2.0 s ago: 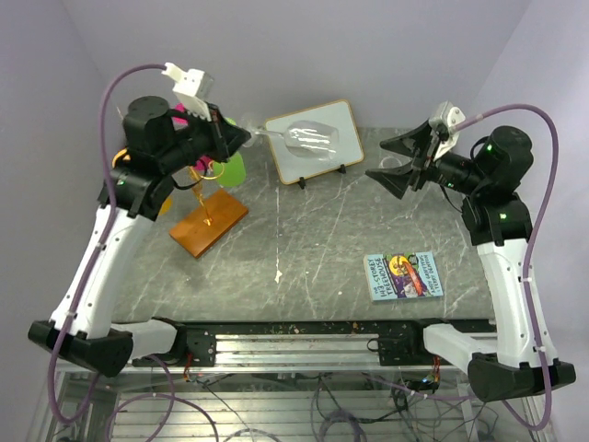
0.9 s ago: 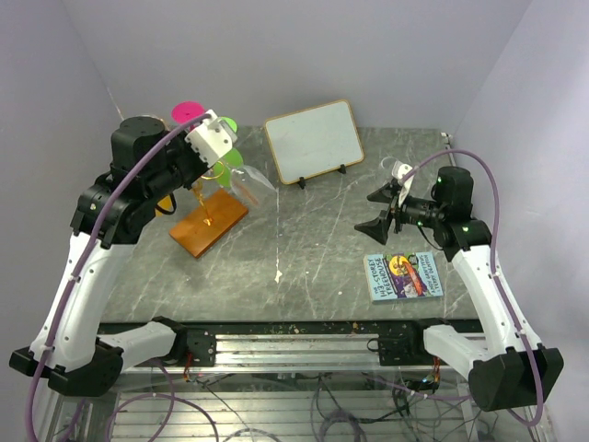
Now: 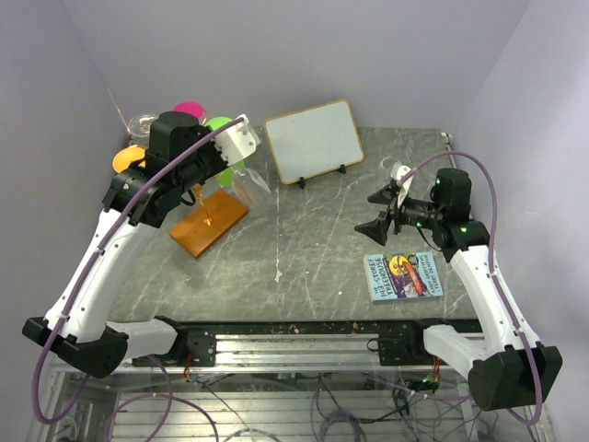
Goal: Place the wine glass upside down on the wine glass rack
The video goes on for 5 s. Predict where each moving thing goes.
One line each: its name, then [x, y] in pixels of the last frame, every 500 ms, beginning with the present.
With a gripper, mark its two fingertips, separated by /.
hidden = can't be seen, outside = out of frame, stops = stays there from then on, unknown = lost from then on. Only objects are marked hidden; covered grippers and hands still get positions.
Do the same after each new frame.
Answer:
clear wine glass: [246, 174] [238, 175] [231, 179] [227, 192] [228, 196] [230, 199] [230, 197] [228, 192] [224, 190] [221, 191] [217, 189]
robot's left gripper: [214, 149]/[214, 149] [208, 152]/[208, 152] [203, 155]/[203, 155] [200, 164]/[200, 164] [204, 170]/[204, 170] [208, 171]/[208, 171] [214, 164]/[214, 164] [209, 160]/[209, 161] [208, 159]/[210, 164] [206, 161]/[208, 169] [200, 160]/[205, 173]

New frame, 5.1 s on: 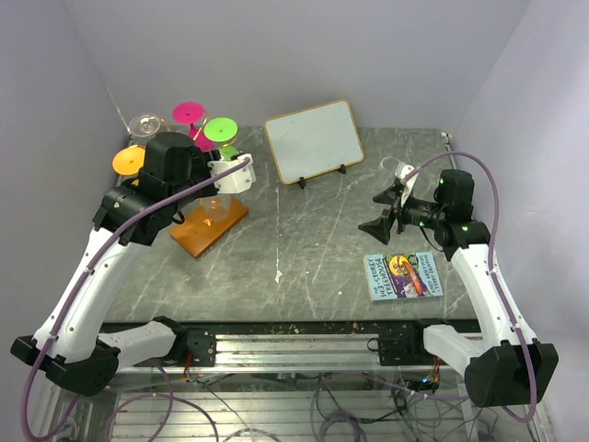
clear wine glass: [388, 179] [388, 179] [388, 179] [388, 179] [388, 179] [388, 179] [389, 173] [388, 158] [368, 139] [355, 130] [352, 133]
robot's left gripper: [198, 158]/[204, 174] [187, 161]/[196, 183] [177, 145]/[210, 176] [182, 139]/[216, 167] [188, 139]/[221, 167] [190, 139]/[223, 167] [190, 139]/[223, 167] [197, 135]/[230, 159] [227, 127]/[255, 146] [268, 129]/[289, 139] [289, 141]/[303, 144]
robot's right gripper: [359, 225]/[372, 199] [363, 222]/[378, 197] [393, 184]/[420, 171] [403, 159]/[424, 154] [399, 167]/[412, 163] [396, 166]/[404, 164] [400, 167]/[402, 166] [408, 142]/[410, 141] [393, 121]/[395, 120] [385, 113]/[386, 112] [383, 115]/[385, 114]

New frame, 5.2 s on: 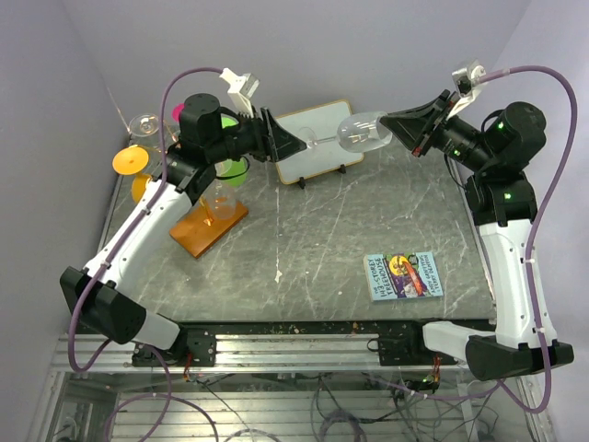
clear wine glass: [351, 134] [346, 137] [341, 142] [308, 137] [264, 181] [220, 219] [199, 217] [193, 208] [187, 203] [181, 199] [179, 200]
robot's left gripper: [295, 143]/[307, 146] [308, 151]/[310, 151] [301, 148]/[301, 148] [266, 137]/[266, 137] [224, 154]/[224, 154] [177, 189]/[177, 189] [166, 188]/[166, 188] [166, 179]/[166, 179] [164, 173]/[164, 173] [155, 173]/[155, 173] [151, 174]/[151, 174]
robot's right gripper: [382, 116]/[384, 115] [381, 118]/[382, 117] [376, 131]/[385, 120] [379, 146]/[401, 122] [371, 191]/[389, 164] [363, 221]/[377, 195] stops

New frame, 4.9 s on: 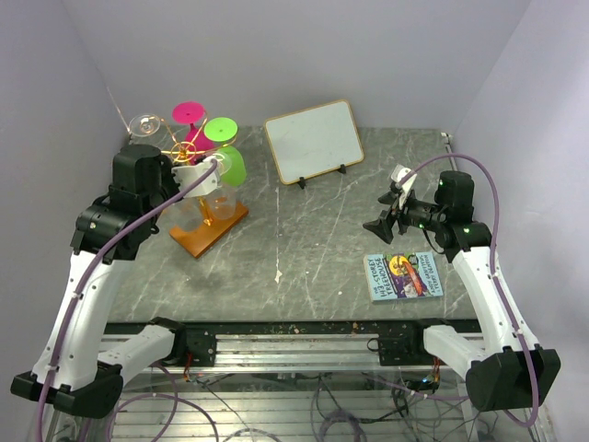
clear wine glass: [179, 199] [179, 202] [178, 205] [176, 210] [175, 216] [179, 218] [184, 217] [185, 212] [181, 205] [180, 208] [180, 210]
robot's left gripper: [151, 173]/[151, 173] [150, 176]/[150, 176] [147, 178]/[147, 178] [145, 183]/[145, 183] [145, 189]/[145, 189] [151, 190]/[151, 190] [160, 190]/[160, 190] [164, 186]/[165, 187] [166, 187]/[168, 193] [165, 184]/[168, 194] [164, 182]/[168, 194]
robot's right gripper: [364, 224]/[378, 200] [364, 222]/[382, 197] [365, 218]/[386, 192] stops

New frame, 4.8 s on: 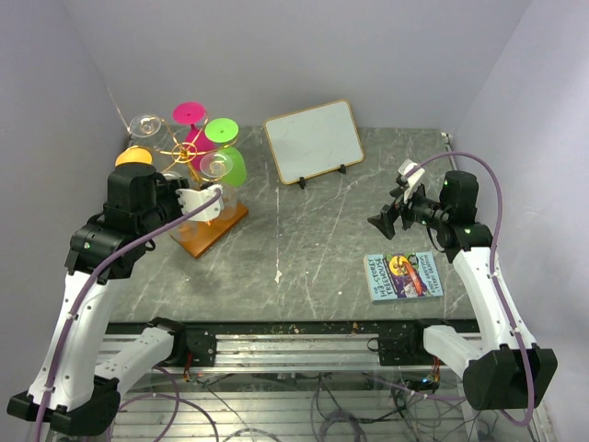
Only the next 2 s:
robot's left gripper: [164, 182]/[168, 194] [162, 183]/[166, 195] [162, 192]/[166, 205] [144, 172]/[180, 197] [95, 188]/[142, 185]
robot's right gripper: [368, 218]/[389, 193] [368, 218]/[389, 193] [369, 218]/[390, 193] [388, 195]/[418, 177] [410, 178]/[449, 170]

